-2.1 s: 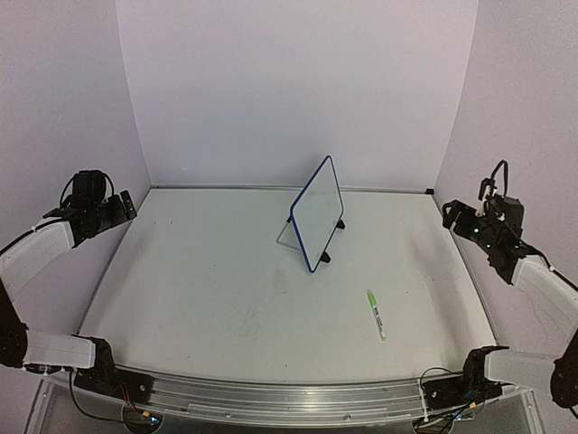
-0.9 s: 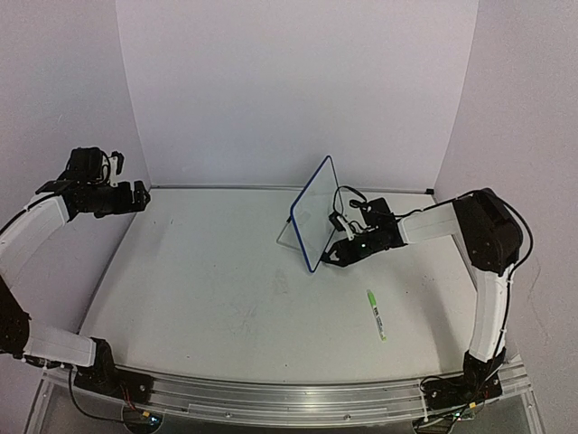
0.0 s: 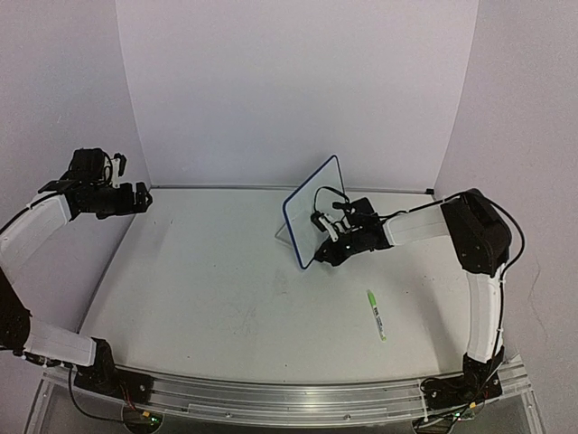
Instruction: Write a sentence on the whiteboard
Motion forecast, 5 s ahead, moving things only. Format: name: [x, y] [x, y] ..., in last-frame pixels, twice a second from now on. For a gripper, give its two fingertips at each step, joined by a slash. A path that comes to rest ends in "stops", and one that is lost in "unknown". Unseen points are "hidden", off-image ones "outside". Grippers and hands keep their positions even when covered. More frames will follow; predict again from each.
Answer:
blue-framed whiteboard: [316, 212] [318, 218] [317, 231] [312, 239] stops
white marker: [377, 316] [377, 316] [377, 316] [377, 316] [377, 316] [377, 316] [377, 317] [376, 318] [367, 303] [292, 276] [274, 270]
green marker cap: [371, 297] [371, 297] [371, 297] hidden hidden [371, 297] hidden hidden [358, 282] [275, 254] [255, 250]
left gripper: [149, 201]/[152, 197] [149, 201]/[152, 197] [149, 201]/[152, 197] [150, 201]/[152, 197] [152, 201]/[153, 197] [155, 201]/[156, 197] [156, 200]/[158, 197] [157, 200]/[159, 197] [175, 201]/[175, 197] [239, 226]/[238, 222] [252, 240]/[252, 235]
right gripper: [314, 259]/[316, 256] [302, 265]/[305, 263] [290, 279]/[294, 277] [284, 291]/[292, 289] [304, 295]/[317, 293] [368, 290]/[383, 289] [371, 310]/[383, 308] [373, 316]/[377, 315] [364, 300]/[368, 298] [290, 278]/[294, 274] [272, 273]/[276, 269]

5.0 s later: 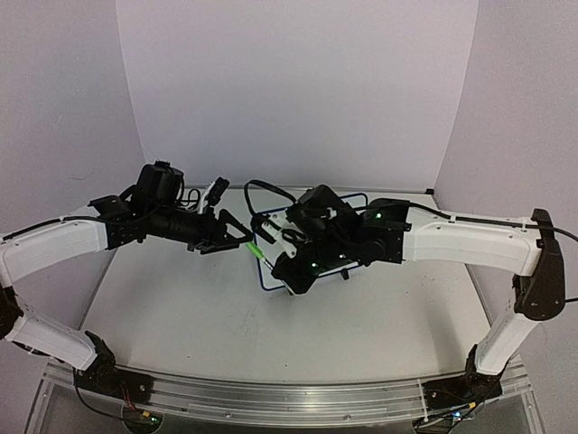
white marker: [274, 270] [273, 266] [273, 260] [272, 221] [271, 211] [270, 216] [269, 220] [269, 219] [269, 218] [269, 223] [297, 232]
green marker cap: [255, 250] [254, 247] [252, 243] [243, 209] [241, 200] [241, 205] [241, 209] [241, 208] [241, 208] [241, 212] [205, 189]
left gripper: [252, 240]/[252, 235] [253, 251]/[256, 246] [255, 245]/[256, 241] [245, 211]/[245, 206] [244, 202]/[244, 198] [244, 206]/[244, 201] [245, 210]/[245, 205] [245, 209]/[245, 204] [245, 209]/[245, 204] [245, 213]/[245, 209] [209, 189]/[208, 186]
right gripper: [272, 273]/[276, 269] [271, 270]/[276, 265] [268, 268]/[279, 255] [268, 228]/[272, 221] [262, 209]/[264, 206] [258, 214]/[260, 210] [258, 218]/[260, 214] [258, 221]/[262, 213] [258, 217]/[260, 213] [260, 222]/[262, 219] [292, 232]/[293, 228]

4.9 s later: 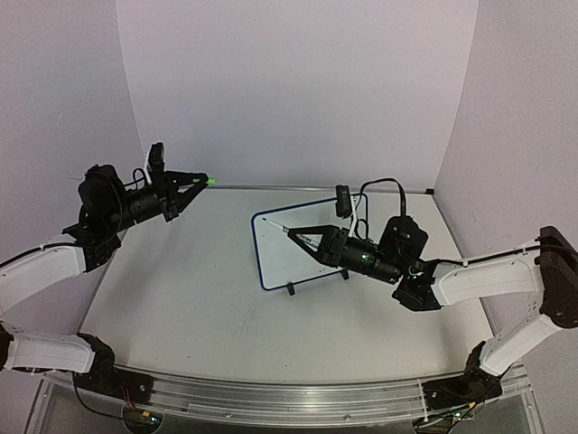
white marker: [293, 233] [314, 227] [332, 236] [333, 250] [333, 248] [325, 245] [313, 240] [309, 239] [298, 239] [296, 235] [294, 229]
green marker cap: [204, 181] [209, 222] [213, 286] [217, 287] stops
left gripper: [208, 181]/[207, 177] [212, 223]/[212, 220] [216, 288]/[218, 284] [210, 293]/[223, 286] [193, 276]/[220, 267] [237, 236]/[242, 231] [253, 241]/[256, 236] [258, 238]/[259, 234] stops
right gripper: [287, 233]/[289, 230] [309, 227]/[311, 223] [327, 237]/[329, 233] [327, 251]/[329, 248] [326, 249]/[328, 245] [318, 245]/[320, 242] [307, 241]/[308, 237] [304, 240]/[305, 236] [292, 240]/[293, 236] [289, 236]/[290, 232] [288, 230]/[289, 227]

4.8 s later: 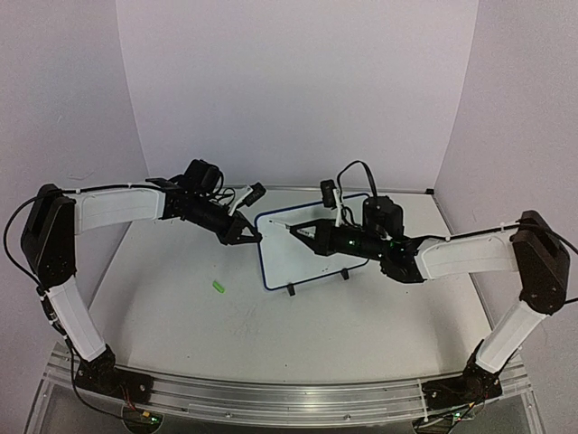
white marker: [295, 230] [293, 229] [290, 229] [287, 232] [289, 235] [295, 235] [294, 240] [288, 245] [292, 243] [301, 241] [301, 235]
right gripper: [289, 231]/[290, 227] [286, 230]/[287, 226] [284, 230]/[285, 226] [281, 233]/[282, 229] [283, 235]/[284, 231] [288, 236]/[289, 232] [287, 240]/[288, 236] [281, 245]/[282, 242] [286, 243]/[287, 239] [294, 241]/[295, 238] [295, 237]/[296, 233]

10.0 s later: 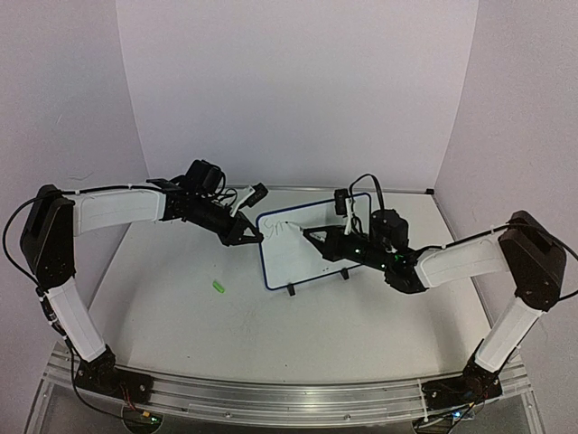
white marker: [309, 233] [311, 241] [315, 235] [316, 234] [316, 234] [316, 233] [315, 231] [312, 226] [314, 226] [318, 228] [321, 229]
right gripper: [303, 233]/[303, 230] [304, 241]/[305, 237] [309, 235]/[310, 231] [310, 234]/[311, 230] [310, 233]/[311, 230] [310, 233]/[311, 229] [308, 230]/[309, 226] [305, 225]/[307, 222] [307, 225]/[309, 222] [311, 227]/[313, 224] [314, 228]/[316, 225]

